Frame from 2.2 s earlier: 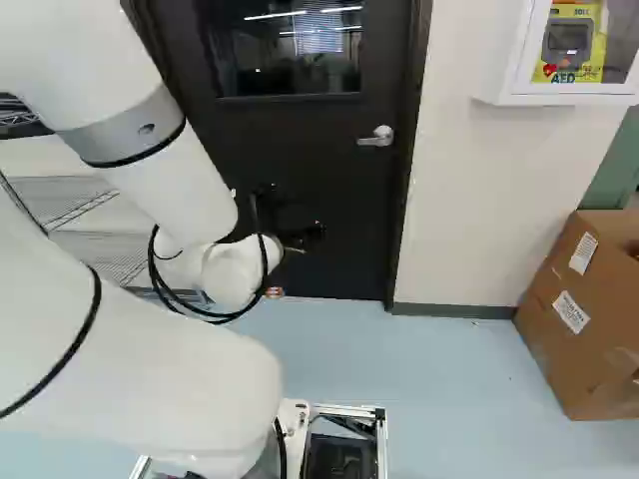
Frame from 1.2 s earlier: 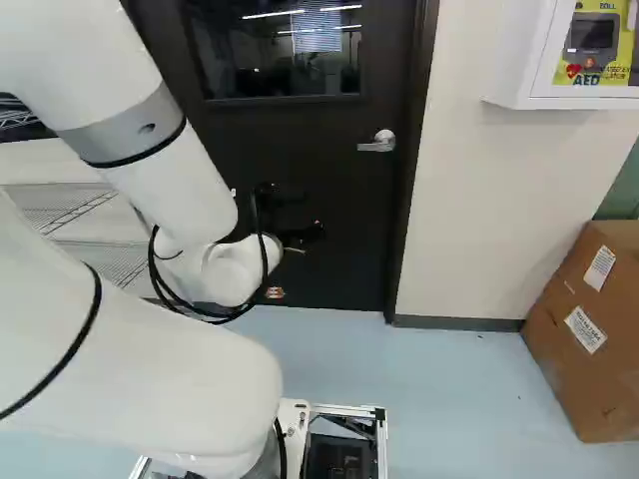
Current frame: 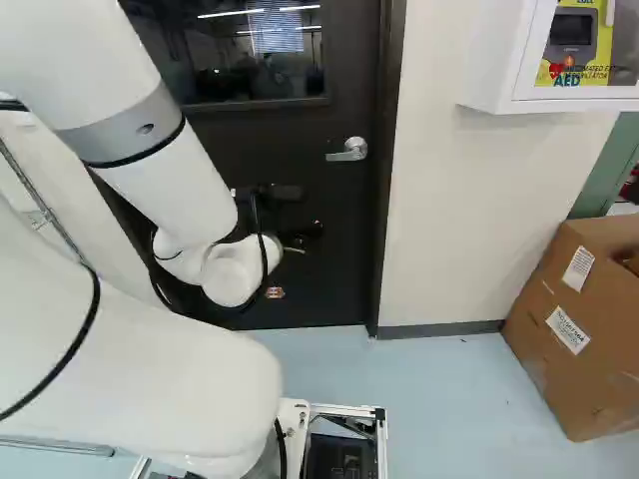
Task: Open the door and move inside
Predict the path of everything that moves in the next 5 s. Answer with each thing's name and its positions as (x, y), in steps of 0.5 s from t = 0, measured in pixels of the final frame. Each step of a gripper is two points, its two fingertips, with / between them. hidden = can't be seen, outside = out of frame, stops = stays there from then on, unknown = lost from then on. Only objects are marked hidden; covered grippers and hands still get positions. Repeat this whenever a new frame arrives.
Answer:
black robot gripper: (274, 224)/(321, 227) (275, 219)/(321, 222) (276, 211)/(321, 214) (276, 197)/(321, 200) (276, 182)/(322, 185) (279, 166)/(324, 169) (283, 150)/(327, 153) (291, 137)/(333, 140) (298, 133)/(338, 136) (301, 138)/(339, 141) (302, 148)/(339, 151)

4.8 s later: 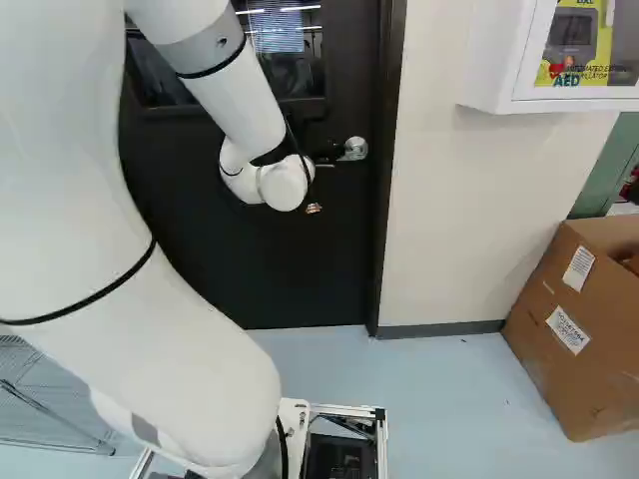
black robot gripper: (302, 144)/(339, 147) (303, 155)/(339, 158) (306, 160)/(342, 163) (310, 165)/(344, 168) (311, 167)/(343, 170) (308, 162)/(339, 165) (304, 159)/(334, 162) (300, 156)/(329, 159) stops

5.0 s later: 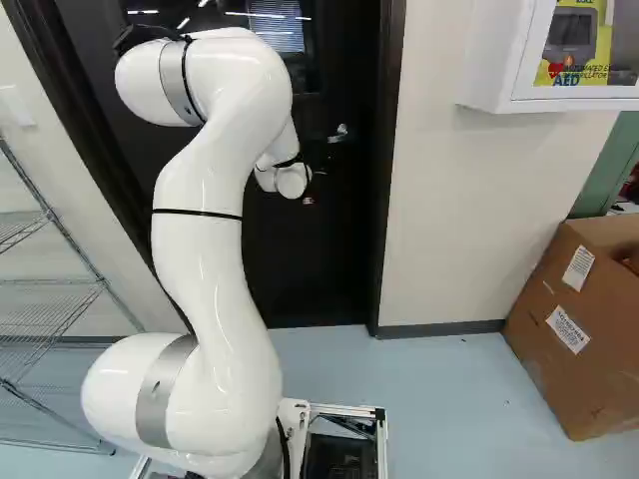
black robot gripper: (298, 156)/(326, 159) (296, 153)/(323, 156) (293, 151)/(318, 154) (295, 151)/(321, 154) (302, 153)/(330, 156) (303, 155)/(332, 158) (301, 161)/(330, 164) (299, 166)/(330, 169) (296, 170)/(329, 173) (291, 177)/(326, 180) (287, 185)/(324, 188)

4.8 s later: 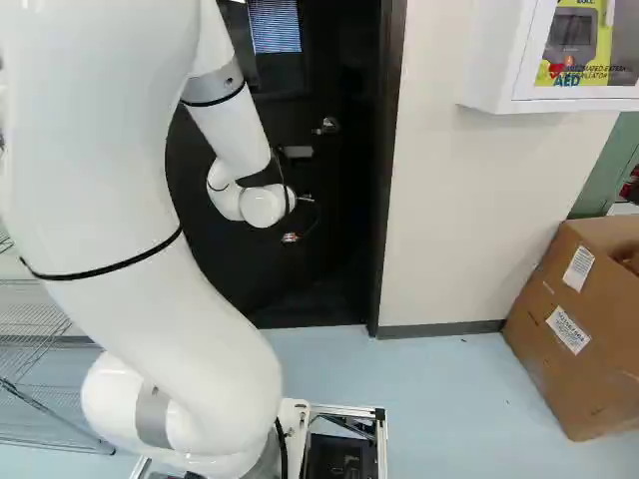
dark door with window and lever handle: (229, 135) (229, 135) (229, 135) (223, 139) (217, 142) (202, 148) (183, 152) stops

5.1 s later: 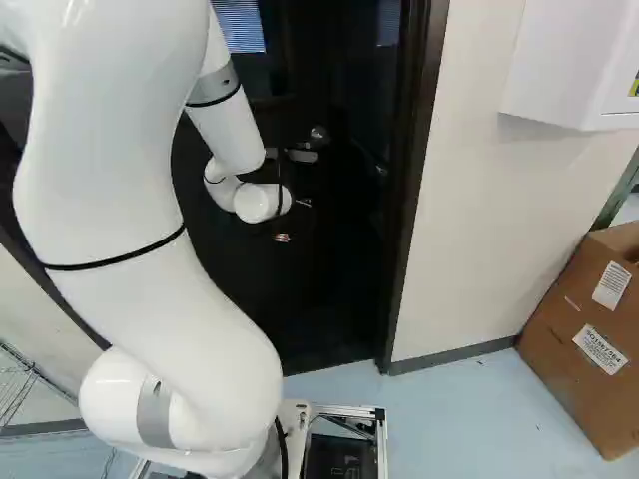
dark door with window and lever handle: (181, 154) (181, 154) (181, 154) (181, 154) (178, 153) (176, 152) (172, 151) (167, 151) (161, 150) (155, 150) (150, 149)
black robot gripper: (290, 181)/(323, 192) (290, 178)/(321, 190) (287, 175)/(317, 187) (285, 173)/(314, 184) (281, 171)/(308, 182) (275, 169)/(301, 180) (267, 168)/(293, 179) (260, 168)/(285, 179) (253, 167)/(277, 178) (247, 167)/(271, 177) (247, 167)/(271, 177)

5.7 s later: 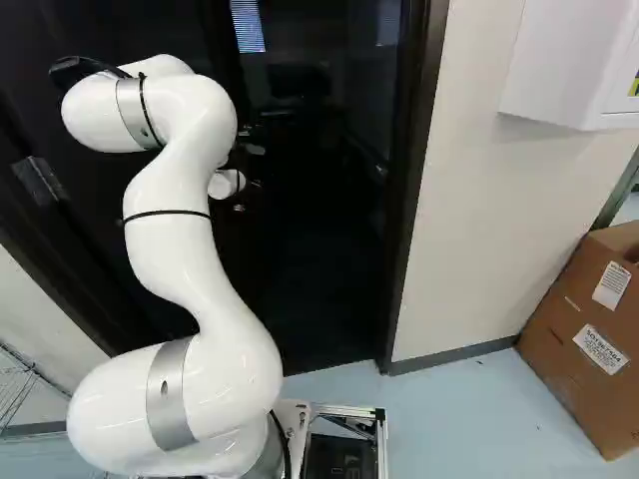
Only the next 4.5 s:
black robot gripper: (246, 168)/(270, 178) (250, 168)/(275, 177) (253, 168)/(279, 176) (255, 170)/(284, 175) (256, 173)/(285, 174) (257, 178)/(289, 178) (260, 184)/(294, 183) stops

